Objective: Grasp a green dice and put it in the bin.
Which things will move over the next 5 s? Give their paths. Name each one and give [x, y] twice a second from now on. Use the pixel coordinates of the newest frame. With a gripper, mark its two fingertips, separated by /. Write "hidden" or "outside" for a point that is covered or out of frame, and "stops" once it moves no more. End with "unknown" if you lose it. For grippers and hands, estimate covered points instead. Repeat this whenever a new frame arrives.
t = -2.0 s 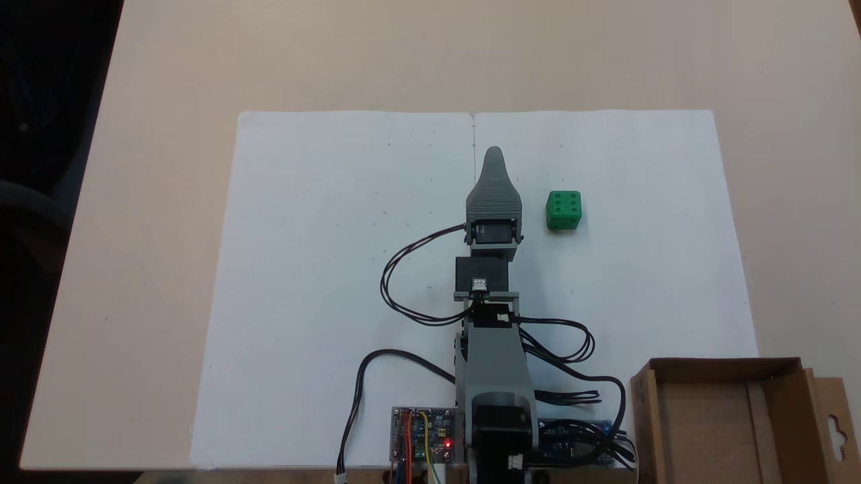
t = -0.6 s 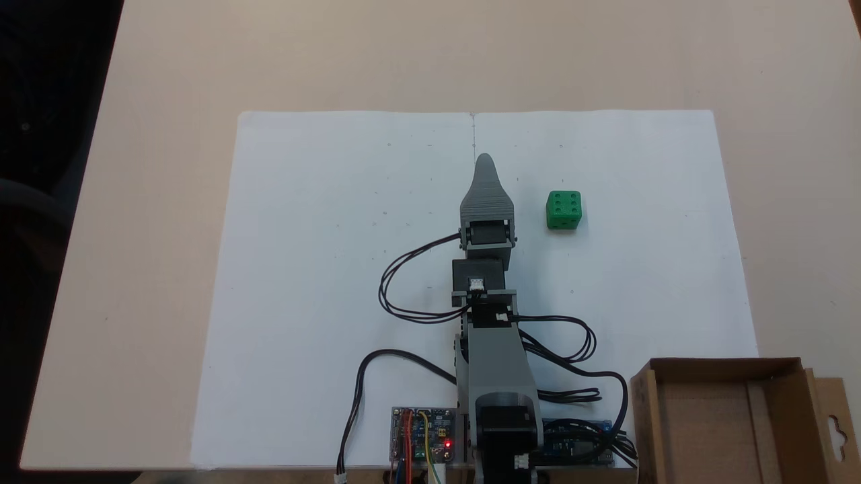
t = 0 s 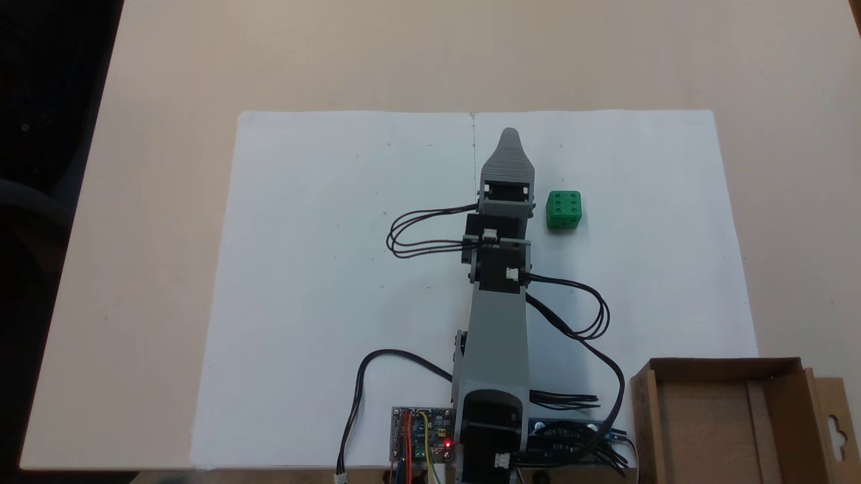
gripper: [506, 115]/[501, 155] [534, 127]/[523, 176] [567, 167]/[557, 217] [590, 144]/[588, 195] [584, 148]/[584, 195] [578, 146]/[579, 192] [574, 151]/[568, 195] [572, 155]/[565, 198] [569, 165]/[564, 206] [573, 168]/[572, 208] [572, 169]/[571, 209]

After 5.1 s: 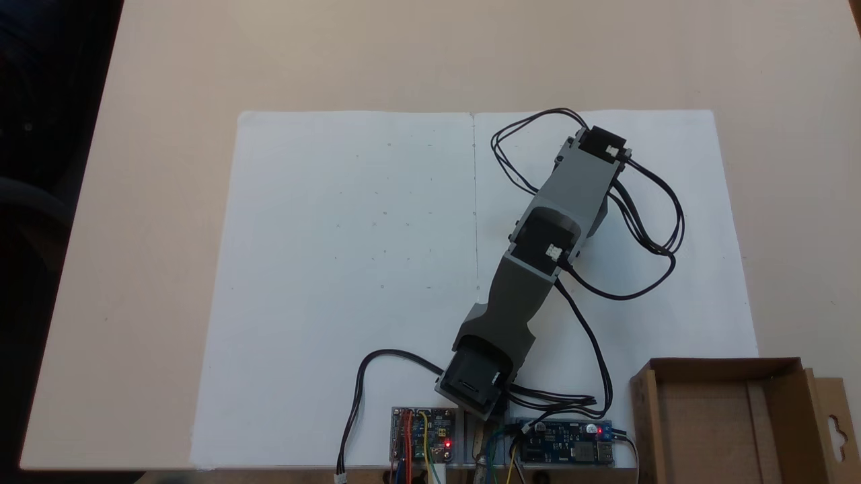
gripper: [571, 170]/[571, 210] [566, 173]/[566, 212] [567, 179]/[567, 214] [572, 186]/[571, 214] [570, 187]/[569, 212] [562, 184]/[563, 209] [573, 188]/[572, 208] [620, 162]/[613, 184] [746, 199]/[726, 221] [825, 353]/[793, 363] [809, 386]/[777, 392]

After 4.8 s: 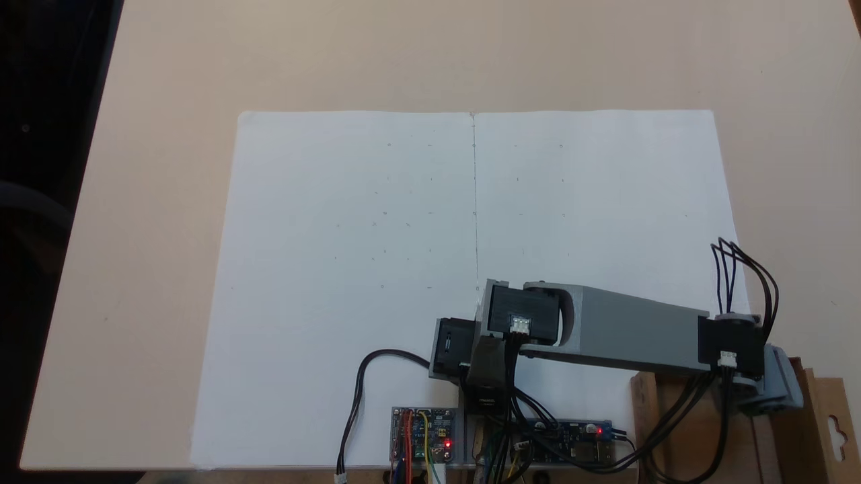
gripper: [812, 381]/[781, 388] [812, 386]/[777, 393] [841, 366]/[778, 382] [826, 134]/[774, 174] outside/[573, 50] [481, 93]/[480, 139] [486, 140]/[484, 178] [489, 157]/[487, 185] [490, 149]/[487, 165] stops

